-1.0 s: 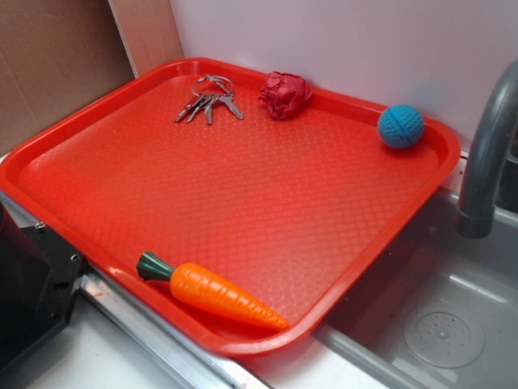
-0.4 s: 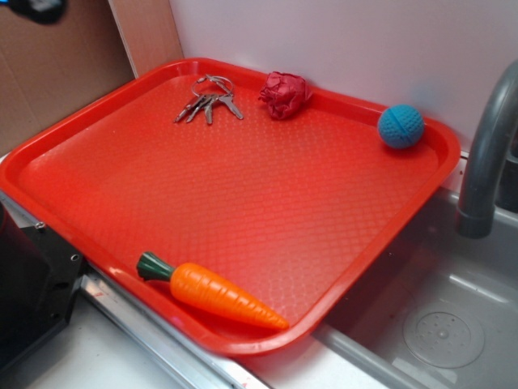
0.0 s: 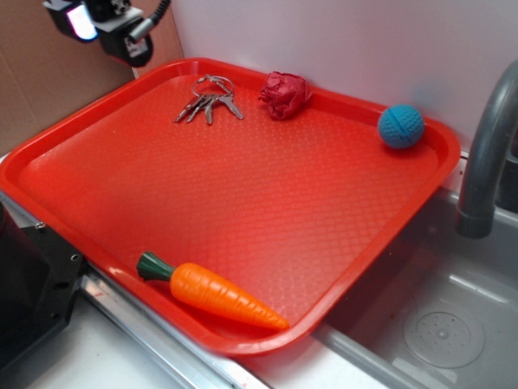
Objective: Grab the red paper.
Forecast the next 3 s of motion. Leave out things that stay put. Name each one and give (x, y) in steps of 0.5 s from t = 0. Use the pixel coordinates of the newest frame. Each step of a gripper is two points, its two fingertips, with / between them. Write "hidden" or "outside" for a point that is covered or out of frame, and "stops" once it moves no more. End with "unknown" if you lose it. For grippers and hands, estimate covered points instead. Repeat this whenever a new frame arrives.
crumpled red paper: (284, 95) (284, 95) (284, 95) (284, 95) (281, 96) (198, 57) (113, 14)
robot's right gripper: (101, 40)/(143, 56) (188, 61)/(229, 80) (249, 74)/(289, 94) (266, 93)/(304, 112) (267, 98)/(297, 114) (187, 67)/(221, 80) (98, 23)/(135, 32)

